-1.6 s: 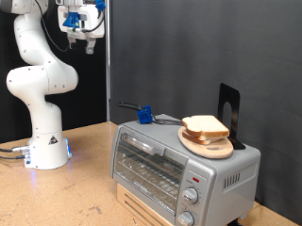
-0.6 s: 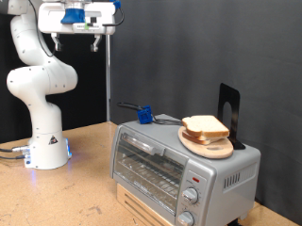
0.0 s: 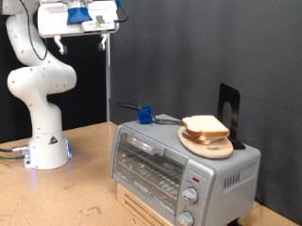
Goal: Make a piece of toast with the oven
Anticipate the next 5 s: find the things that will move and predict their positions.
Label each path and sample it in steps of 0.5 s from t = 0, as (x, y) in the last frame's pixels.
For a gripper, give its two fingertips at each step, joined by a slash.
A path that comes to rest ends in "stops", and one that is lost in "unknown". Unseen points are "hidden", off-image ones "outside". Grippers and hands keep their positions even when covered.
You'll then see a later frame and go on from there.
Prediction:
glass toaster oven door with gray handle: (148, 170) (148, 170) (148, 170) (148, 170) (148, 170) (148, 170) (148, 170) (148, 170) (144, 174) (139, 178) (134, 182)
gripper: (67, 53)/(99, 50) (80, 58)/(107, 50) (84, 60)/(108, 47) (96, 72)/(121, 59) (104, 92)/(129, 80) (112, 97)/(136, 83) (117, 111)/(140, 98) (115, 128)/(138, 116) (106, 145)/(131, 136) (94, 150)/(121, 141) (66, 159)/(97, 155)

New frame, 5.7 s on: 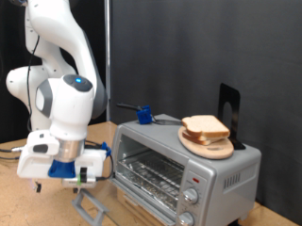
glass toaster oven door with gray handle: (121, 201) (118, 209) (118, 213) stops
gripper: (41, 190)/(74, 191) (48, 212)/(80, 212) (68, 198)/(98, 188) (76, 187)/(103, 172) (88, 159)/(108, 135) (75, 132)/(95, 107) (91, 113)/(106, 87) (105, 95)/(118, 78) (115, 86)/(122, 72) (125, 63)/(125, 54) (122, 54)/(126, 49)

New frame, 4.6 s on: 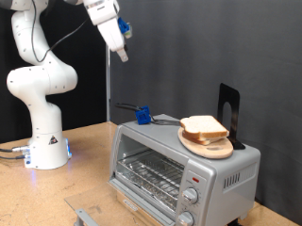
gripper: (125, 58)/(125, 51) (121, 56)/(126, 51) (122, 65)/(129, 60) (126, 83)/(134, 78) (131, 96)/(136, 91) (133, 106)/(138, 102) (137, 113)/(142, 108) (139, 113)/(144, 107) (142, 110)/(147, 103) (143, 112)/(147, 105) (144, 115)/(147, 108)

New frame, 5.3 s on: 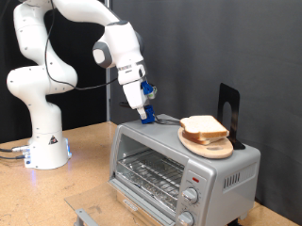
gripper: (145, 117)/(148, 111) (146, 120)/(149, 113) (148, 119)/(150, 114) (149, 118)/(151, 114) (149, 118)/(151, 114) (148, 120)/(151, 113) (151, 117)/(154, 109) (150, 113)/(151, 104) (149, 109)/(149, 102) (146, 112)/(146, 106) (145, 115)/(146, 109)

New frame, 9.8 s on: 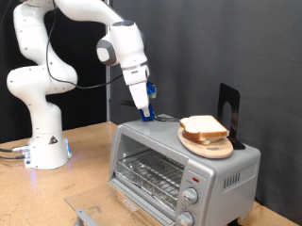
black-handled spatula with blue grip block: (151, 112) (152, 112) (154, 99) (151, 92) (145, 88) (134, 91) (122, 98) (116, 105) (120, 109) (131, 114) (140, 119)
gripper: (148, 115)/(148, 109) (148, 114)/(148, 110) (150, 102)/(151, 98) (150, 94)/(153, 89) (132, 91)/(140, 85) (123, 93)/(132, 87) (106, 100)/(118, 94) (103, 111)/(113, 104) (108, 112)/(118, 106) (123, 118)/(132, 112) (131, 122)/(139, 116)

